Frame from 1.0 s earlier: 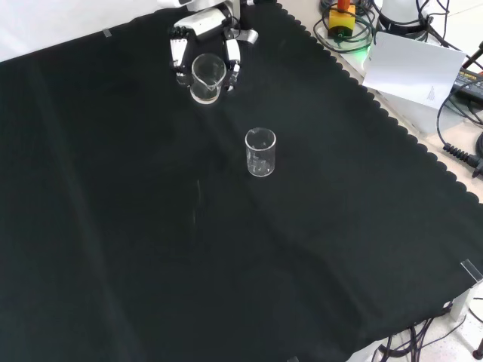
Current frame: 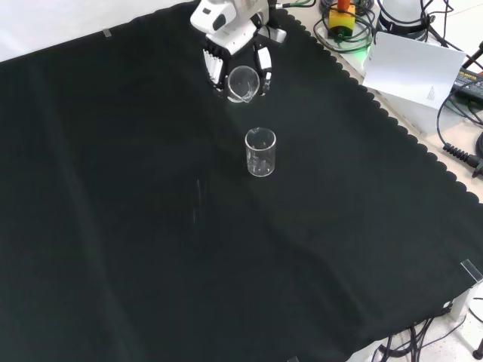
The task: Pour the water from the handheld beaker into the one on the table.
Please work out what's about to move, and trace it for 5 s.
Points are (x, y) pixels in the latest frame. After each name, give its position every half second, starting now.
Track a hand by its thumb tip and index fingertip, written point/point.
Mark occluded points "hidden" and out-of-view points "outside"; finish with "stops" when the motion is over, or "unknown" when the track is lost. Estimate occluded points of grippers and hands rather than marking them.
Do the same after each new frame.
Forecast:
clear glass beaker: (243, 84) (247, 89) (249, 96) (249, 105) (250, 111) (254, 113) (257, 114) (260, 116) stops
white five-fingered robot hand: (263, 93)/(223, 94) (267, 97)/(226, 99) (269, 102)/(229, 106) (269, 108)/(230, 113) (271, 112)/(232, 119) (274, 113)/(235, 122) (277, 114)/(238, 124) (280, 115)/(241, 126) stops

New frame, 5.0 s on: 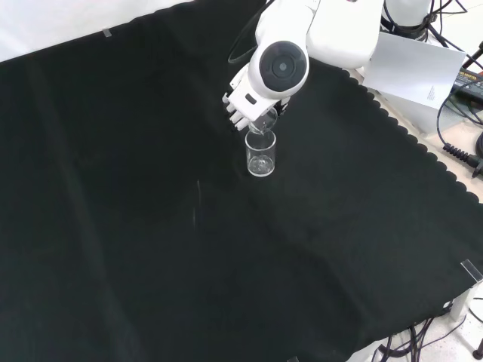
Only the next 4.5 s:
clear glass beaker: (263, 115) (261, 115) (263, 116) (266, 118) (263, 116) (268, 118) (268, 117) (265, 114) (261, 110) (257, 106)
white five-fingered robot hand: (281, 113)/(242, 128) (279, 112)/(241, 128) (281, 112)/(242, 130) (284, 113)/(245, 131) (281, 111)/(244, 130) (286, 113)/(249, 132) (286, 112)/(248, 131) (284, 110)/(246, 127) (280, 107)/(241, 122) (277, 105)/(237, 116)

